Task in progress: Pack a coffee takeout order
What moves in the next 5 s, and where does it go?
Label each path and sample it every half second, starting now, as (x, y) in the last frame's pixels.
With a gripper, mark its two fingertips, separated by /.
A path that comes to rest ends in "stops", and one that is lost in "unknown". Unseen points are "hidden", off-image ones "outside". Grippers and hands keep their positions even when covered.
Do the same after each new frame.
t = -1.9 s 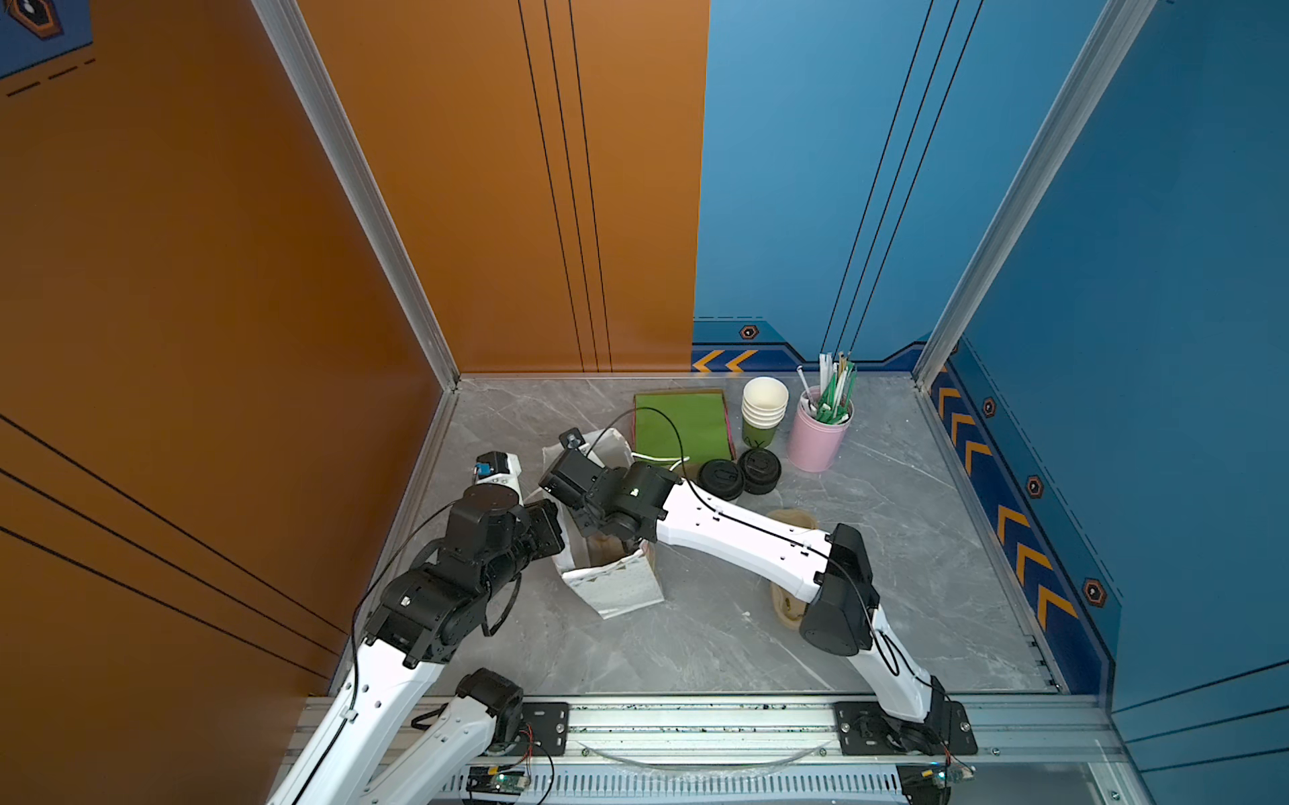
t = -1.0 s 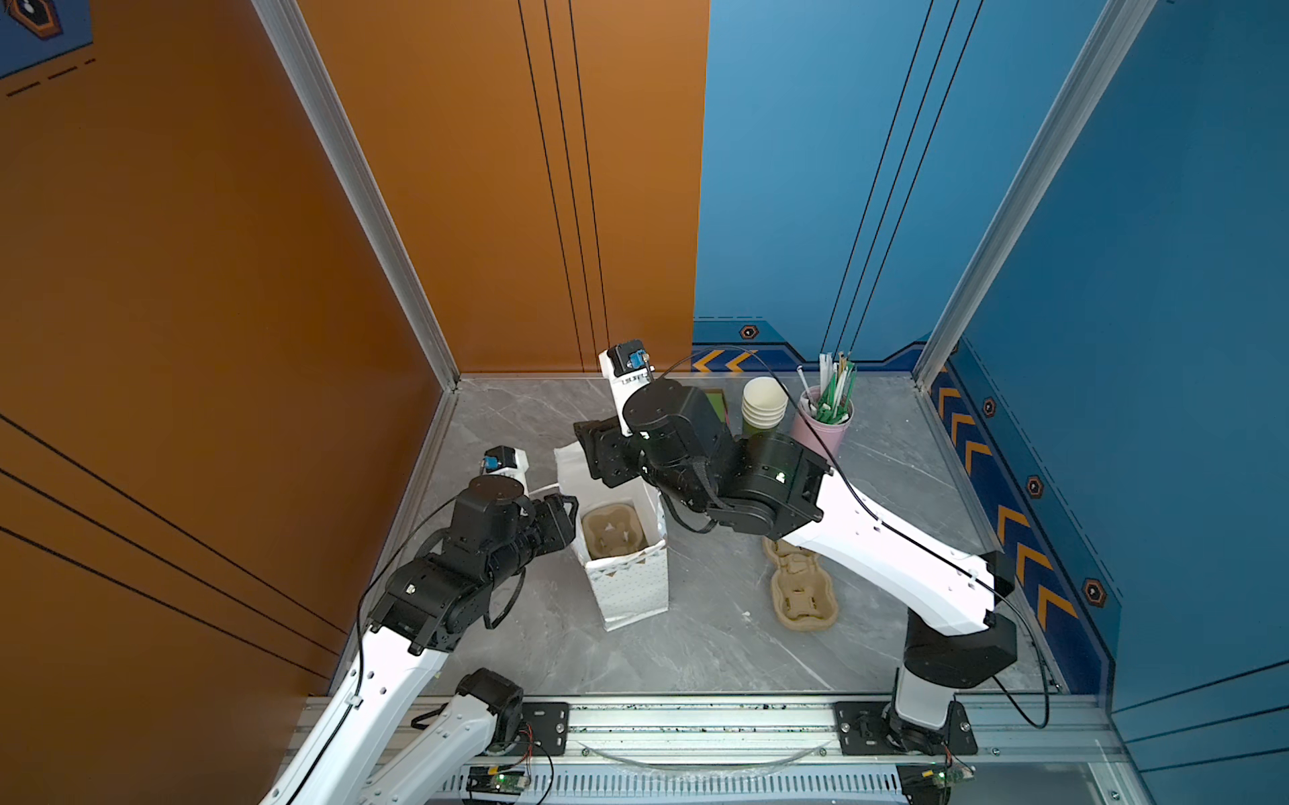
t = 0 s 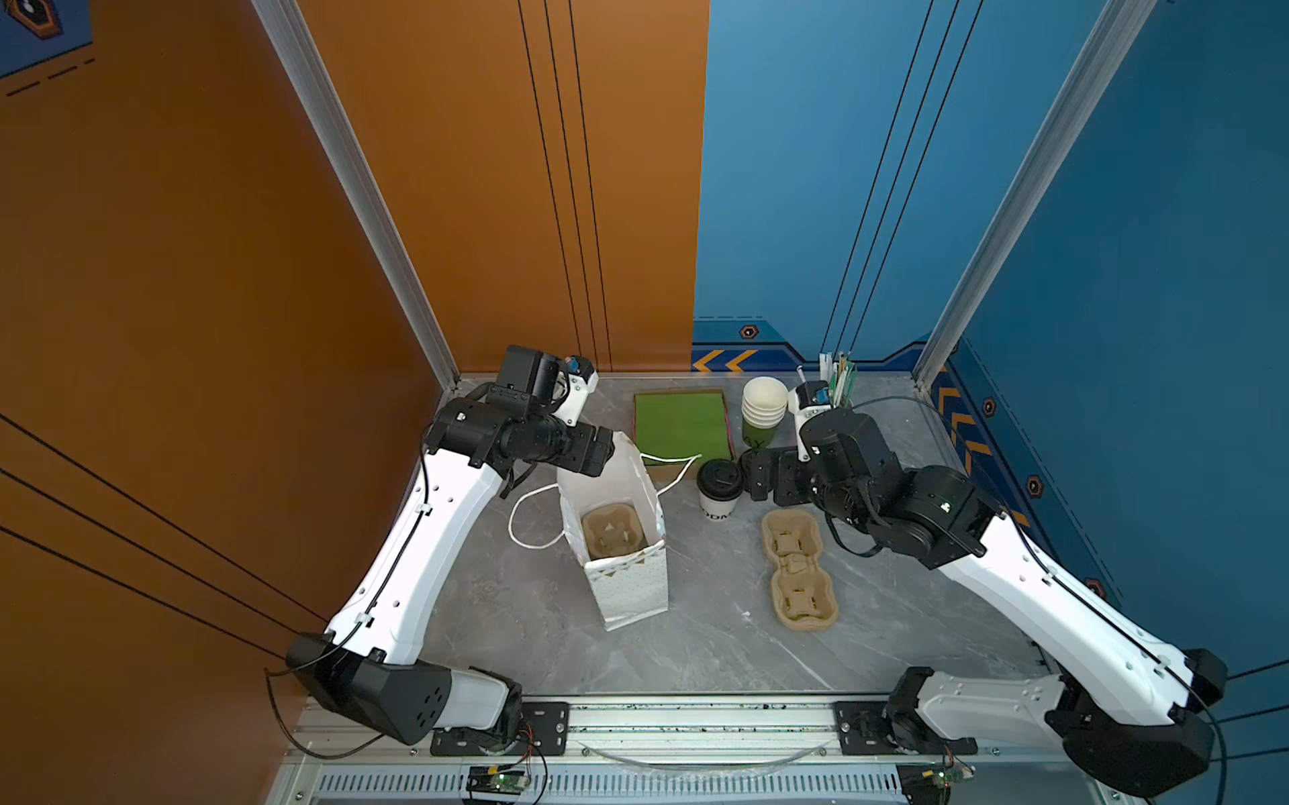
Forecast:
patterned paper bag with white handles: (614, 533) (616, 526) (622, 499) (623, 523) (624, 547) (623, 525) (602, 505) (591, 505) (584, 505) (590, 508) (598, 511)
brown pulp cup carrier: (616, 547) (616, 540) (616, 513) (623, 525) (630, 537) (614, 517) (602, 521) hidden hidden hidden hidden
robot's left gripper: (565, 436)/(611, 451) (584, 444)/(603, 451) (588, 432)/(588, 432) (581, 455)/(581, 455) (585, 462)/(585, 462) (584, 464)/(584, 464) (533, 467)/(533, 467) (510, 481)/(528, 476) (508, 480)/(521, 477) (532, 480)/(532, 480) (539, 489)/(539, 489)
robot's right gripper: (744, 460)/(804, 454) (751, 467)/(808, 465) (747, 468)/(803, 466) (740, 477)/(794, 474) (739, 482)/(790, 477) (735, 481)/(787, 474) (743, 466)/(797, 461) (737, 467)/(790, 461) (733, 473)/(787, 464) (726, 481)/(778, 467) (715, 474)/(764, 459)

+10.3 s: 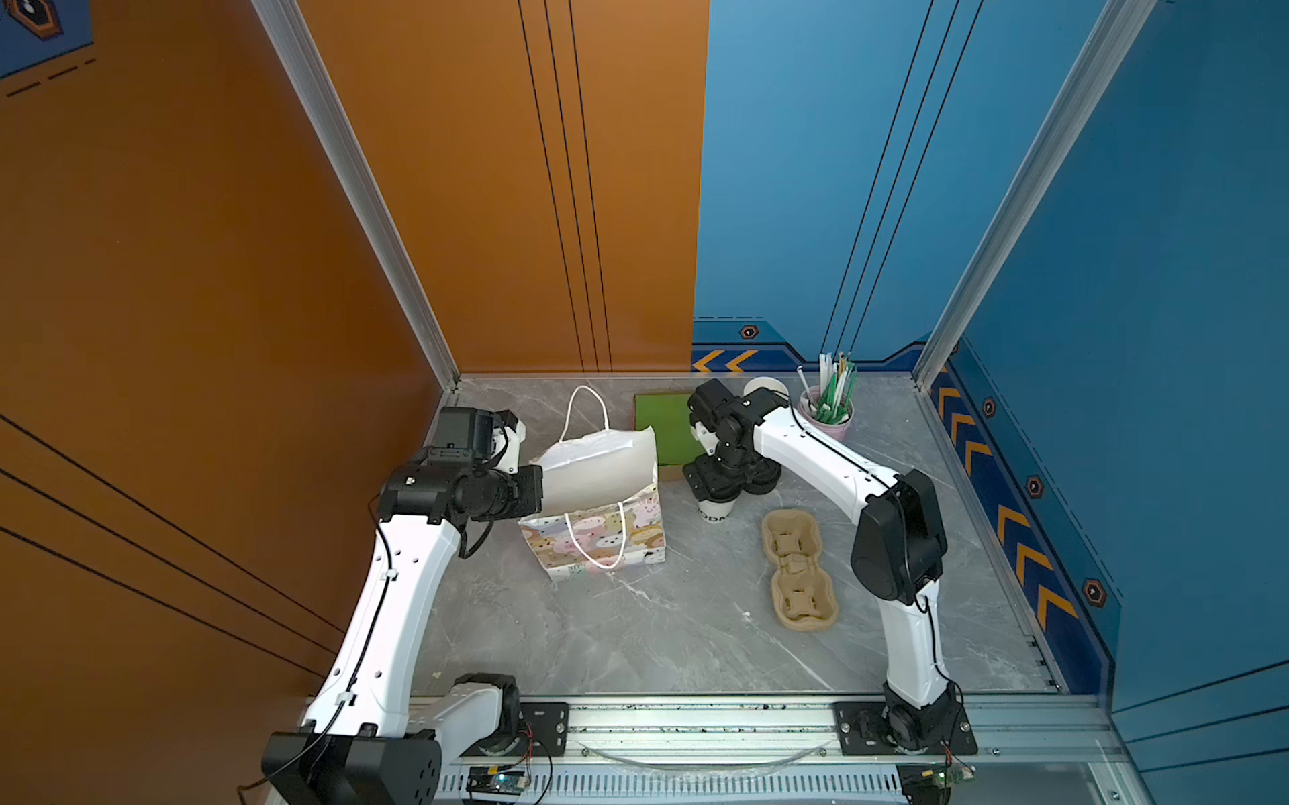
white coffee cup with black lid: (715, 491) (715, 491) (715, 491) (715, 491) (721, 455) (727, 459) (729, 483) (727, 509) stops
robot's left gripper: (541, 494)/(541, 494) (542, 494)/(542, 494) (542, 494)/(542, 494) (542, 494)/(542, 494) (552, 498)/(552, 498) (570, 500)/(570, 500) (577, 500)/(577, 500) (577, 500)/(577, 500) (577, 500)/(577, 500) (574, 498)/(574, 498) (561, 494)/(561, 494)
robot's right gripper: (697, 495)/(740, 476) (694, 501)/(736, 482) (695, 502)/(735, 484) (697, 501)/(737, 483) (709, 466)/(752, 450) (719, 471)/(760, 455) (724, 489)/(764, 471) (715, 528)/(752, 507) (711, 534)/(752, 510) (706, 530)/(747, 504) (709, 520)/(748, 494)

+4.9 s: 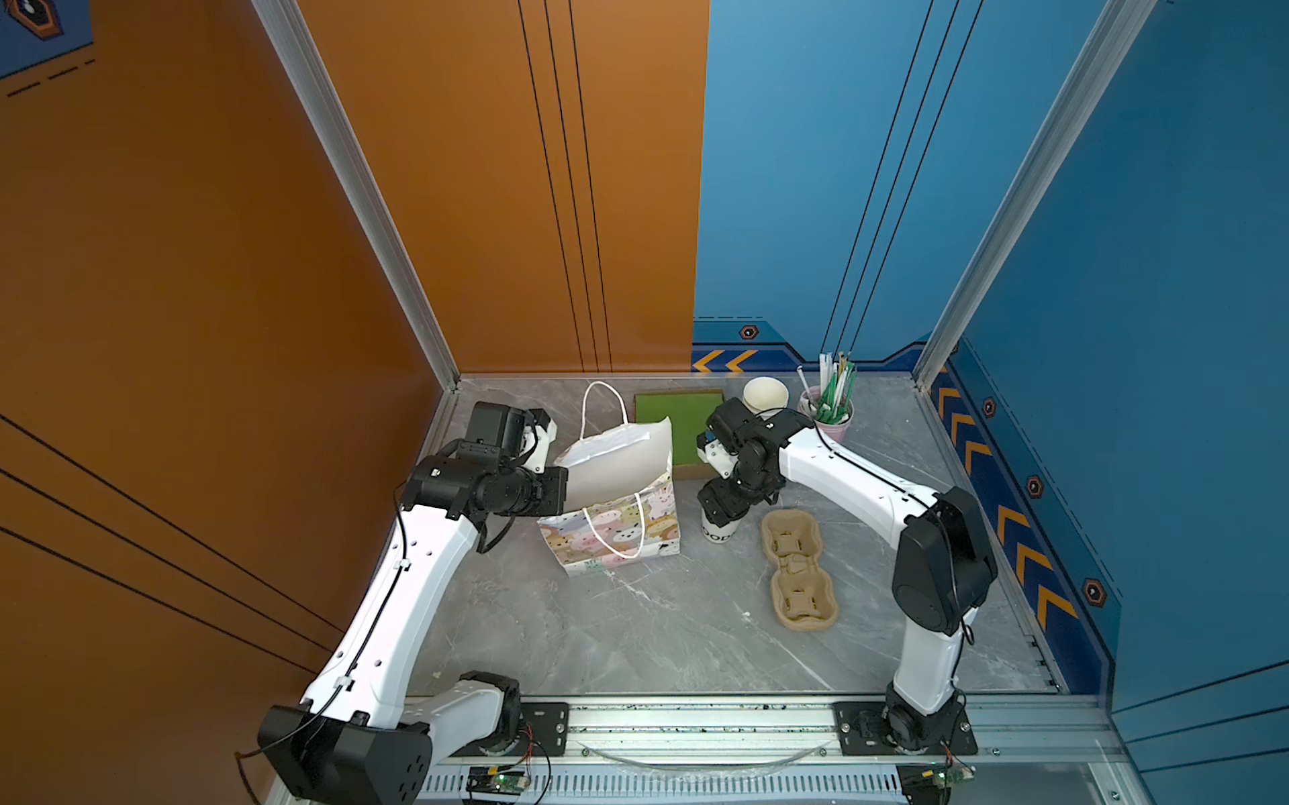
robot's right gripper: (710, 519)/(749, 494) (703, 520)/(737, 490) (700, 521)/(730, 488) (698, 525)/(726, 492) (696, 524)/(722, 492) (692, 527)/(717, 492) (694, 530)/(719, 495) (690, 521)/(716, 485) (688, 519)/(714, 484) (691, 519)/(714, 487) (701, 508)/(726, 474)

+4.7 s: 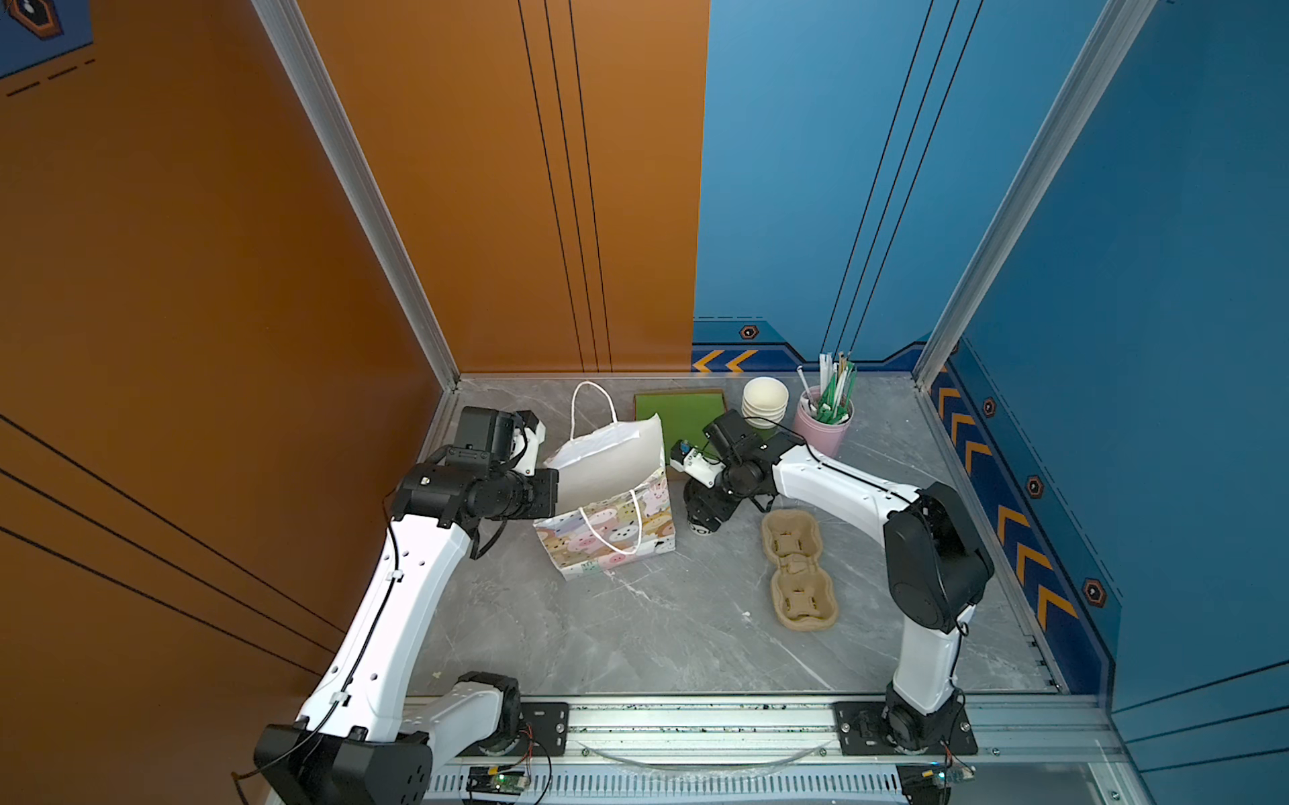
patterned paper bag with white handles: (606, 497) (606, 499) (630, 500) (650, 501) (655, 501) (663, 521) stops
white coffee cup with black lid: (703, 505) (723, 489) (729, 477) (733, 466) (731, 463) (694, 470) (684, 480) (682, 492) (679, 503) (675, 519) (681, 527)
robot's left gripper: (554, 495)/(554, 495) (556, 496)/(556, 496) (578, 493)/(578, 493) (608, 494)/(608, 494) stops
robot's right gripper: (691, 519)/(715, 487) (708, 503)/(734, 468) (722, 481)/(751, 441) (711, 486)/(738, 438) (714, 481)/(741, 432) (681, 477)/(704, 429) (662, 498)/(682, 451) (666, 512)/(685, 468) (667, 525)/(684, 480) (666, 540)/(680, 497) (674, 547)/(686, 505)

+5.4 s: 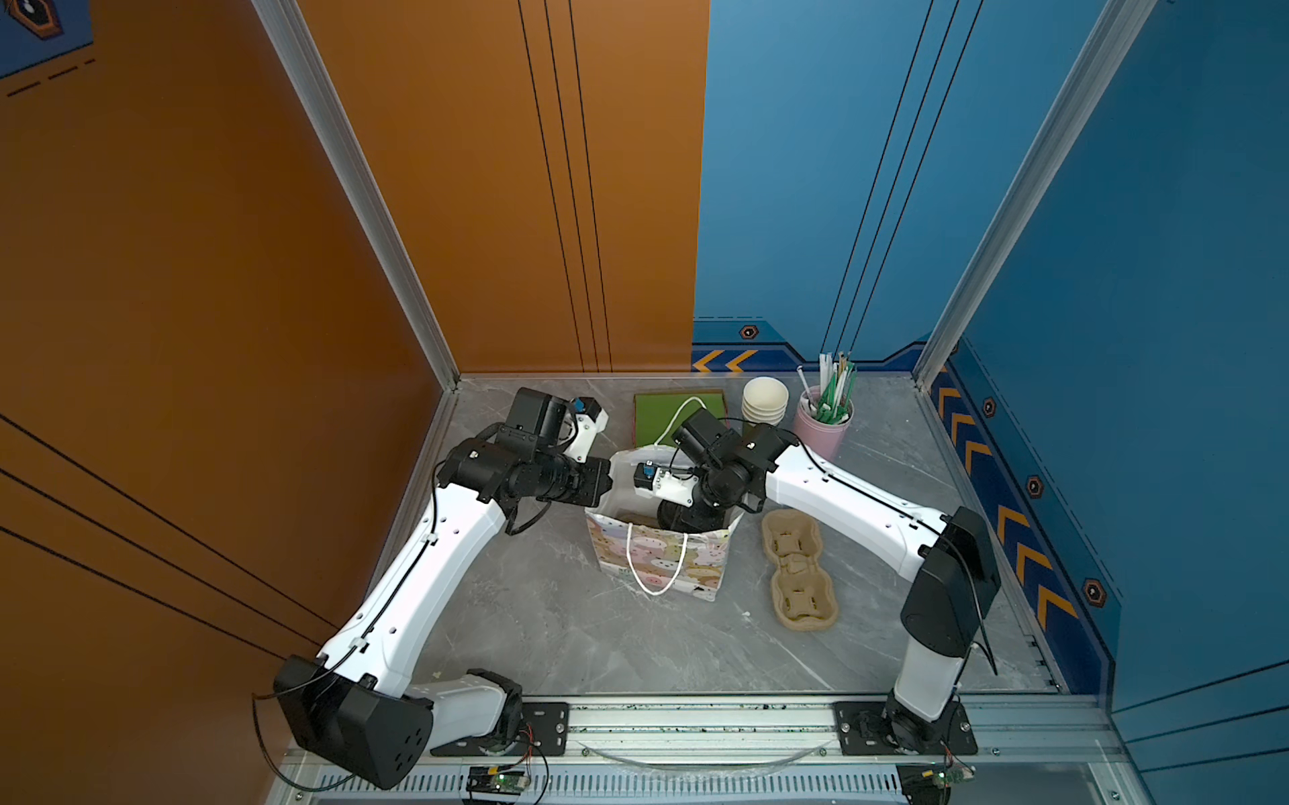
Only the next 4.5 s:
robot's right gripper: (674, 547)/(686, 505) (674, 553)/(684, 511) (674, 557)/(683, 514) (674, 559)/(684, 515) (675, 560)/(684, 515) (672, 559)/(682, 511) (669, 556)/(679, 506) (662, 544)/(672, 493) (654, 529)/(665, 475) (653, 487)/(673, 429)

